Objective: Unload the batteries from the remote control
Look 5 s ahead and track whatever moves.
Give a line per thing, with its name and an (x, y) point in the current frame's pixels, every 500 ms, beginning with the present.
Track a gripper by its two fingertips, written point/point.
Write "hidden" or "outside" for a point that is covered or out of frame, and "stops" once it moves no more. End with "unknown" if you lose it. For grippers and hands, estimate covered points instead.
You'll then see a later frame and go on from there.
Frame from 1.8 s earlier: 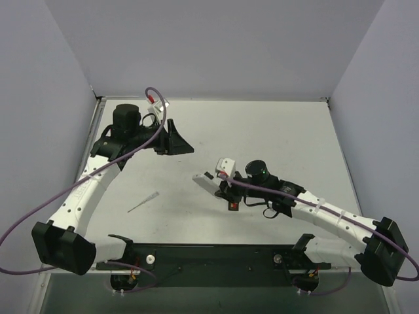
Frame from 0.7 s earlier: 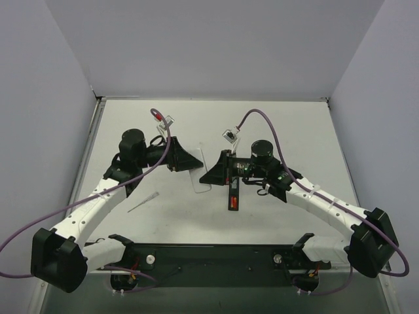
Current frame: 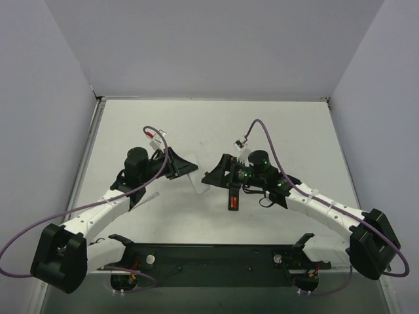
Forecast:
white remote control: (196, 173) (190, 173) (186, 171) (185, 171) (184, 171) (184, 175) stops
white battery cover: (202, 188) (198, 186) (196, 183) (195, 182) (194, 182) (194, 185) (193, 188) stops
robot's left gripper: (195, 166)/(197, 166) (189, 166)/(190, 165) (185, 163)/(186, 162) (185, 166)/(186, 164) (181, 162)/(183, 161) (180, 166)/(182, 164) (180, 169)/(182, 167) stops
robot's right gripper: (203, 181)/(213, 184) (193, 184)/(201, 187) (196, 180)/(198, 181) (201, 187)/(203, 188) (200, 191)/(209, 194) (194, 184)/(203, 188) (192, 182)/(197, 185) (199, 190)/(201, 191) (198, 189)/(206, 193) (189, 182)/(198, 188) (191, 185)/(195, 187)

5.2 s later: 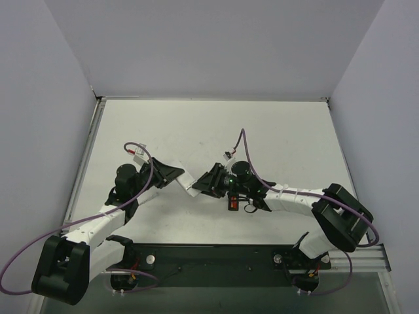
white remote control: (184, 179) (183, 181) (180, 181) (183, 188) (188, 193) stops
white battery cover: (194, 190) (202, 199) (220, 205) (222, 201) stops
small dark battery: hidden (192, 192) (187, 192) (187, 199) (190, 204) (186, 203) stops
robot's left gripper: (181, 171)/(183, 169) (180, 174)/(182, 172) (177, 173)/(180, 171) (180, 182)/(183, 180) (188, 187)/(191, 185) (176, 183)/(191, 178) (136, 192)/(144, 178) (139, 202)/(143, 189) (142, 206)/(145, 194) (143, 208)/(145, 196) (145, 203)/(145, 203)
robot's right gripper: (193, 187)/(196, 189) (202, 193)/(202, 193) (219, 198)/(219, 198) (219, 197)/(223, 198) (223, 189)/(228, 190) (227, 188)/(232, 189) (229, 188)/(234, 189) (230, 189)/(235, 190) (232, 188)/(238, 189) stops

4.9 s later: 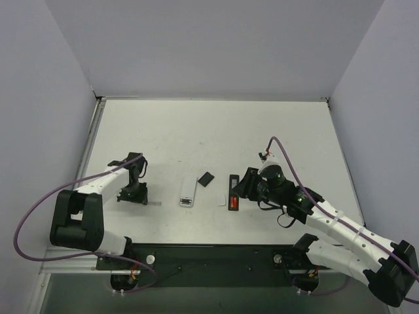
clear-handled screwdriver: (144, 203) (158, 194) (175, 188) (181, 188) (199, 177) (205, 188) (209, 193) (208, 198) (211, 198) stops
robot's left gripper: (145, 203)/(145, 203) (153, 193)/(153, 193) (177, 190)/(177, 190) (182, 189)/(182, 189) (180, 191)/(186, 180) (189, 176)/(199, 172) (205, 184)/(210, 186) (210, 188)/(212, 191) (211, 193)/(212, 196) (214, 198)/(214, 199) (217, 197)/(217, 197)
robot's right gripper: (234, 189)/(239, 190) (225, 194)/(234, 194) (194, 194)/(203, 191) (186, 199)/(190, 197) (201, 188)/(202, 187) (212, 199)/(213, 198) (216, 201)/(217, 201) (219, 207)/(219, 206) (221, 205)/(221, 204) (221, 207)/(221, 206) (224, 202)/(224, 201)

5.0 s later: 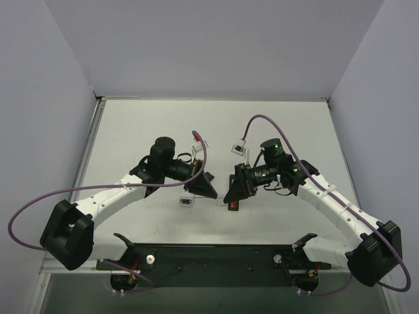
clear-handled screwdriver: (213, 198) (219, 194) (220, 186) (220, 181) (223, 180) (235, 180) (232, 183) (230, 186) (233, 185) (234, 185) (236, 186)
small dark battery: (186, 203) (186, 203) (186, 203) (186, 203) (186, 203) (186, 203) (186, 203) (186, 203) (198, 200) stops
robot's left gripper: (217, 197)/(217, 197) (222, 193)/(222, 193) (224, 182)/(224, 182) (224, 178)/(224, 178) (225, 182)/(222, 180) (202, 165)/(207, 163) (174, 193)/(185, 189) (178, 205)/(188, 201) (193, 203)/(203, 200) (181, 170)/(192, 166) (179, 169)/(190, 166)
robot's right gripper: (224, 200)/(225, 199) (225, 184)/(229, 182) (229, 181)/(233, 176) (230, 175)/(231, 173) (234, 171)/(235, 170) (245, 176)/(245, 175) (244, 178)/(244, 178) (232, 181)/(233, 181) (235, 180)/(236, 180) stops

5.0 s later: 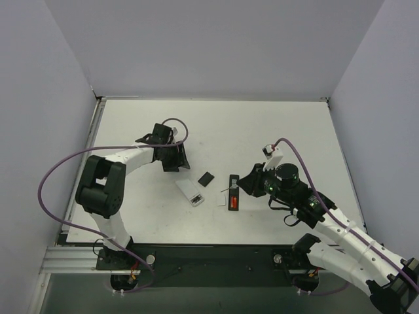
clear-handled screwdriver: (236, 186) (236, 188) (229, 189) (217, 187) (214, 187) (213, 188) (214, 189) (219, 191) (222, 191) (220, 189) (219, 187)
small dark battery: (198, 200) (205, 199) (206, 198) stops
robot's left gripper: (178, 170)/(190, 167) (174, 189)/(185, 186) (172, 188)/(182, 184) (183, 188)/(189, 186) (185, 193)/(185, 193) (185, 194)/(185, 194) (186, 194)/(186, 194) (187, 194)/(187, 194) stops
robot's right gripper: (238, 181)/(239, 181) (238, 184)/(239, 183) (229, 185)/(230, 184) (216, 183)/(217, 183) (212, 184)/(213, 184) (210, 187)/(211, 186) (212, 188)/(213, 188) (219, 190)/(220, 190) (224, 190)/(225, 190) (224, 189)/(225, 189) (217, 186)/(217, 186)

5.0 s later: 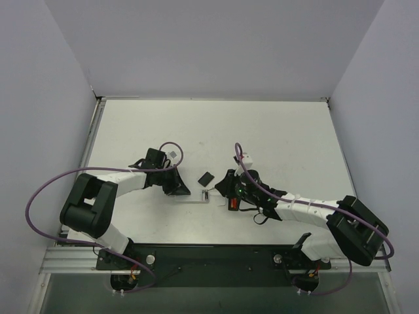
clear-handled screwdriver: (219, 187) (219, 188) (220, 188) (228, 169) (236, 150) (242, 135) (237, 139) (238, 142) (232, 151) (218, 173) (215, 190)
small dark battery: (206, 196) (207, 194) (221, 170) (221, 162) (221, 154) (221, 147) stops
robot's right gripper: (216, 186)/(217, 186) (217, 187)/(218, 186) (220, 186)/(221, 186) (223, 175)/(224, 175) (249, 142)/(250, 143) (240, 133)/(241, 133) (237, 138)/(237, 138) (237, 140)/(238, 141) (239, 140)/(240, 140) (218, 174)/(219, 174) (213, 187)/(214, 187)

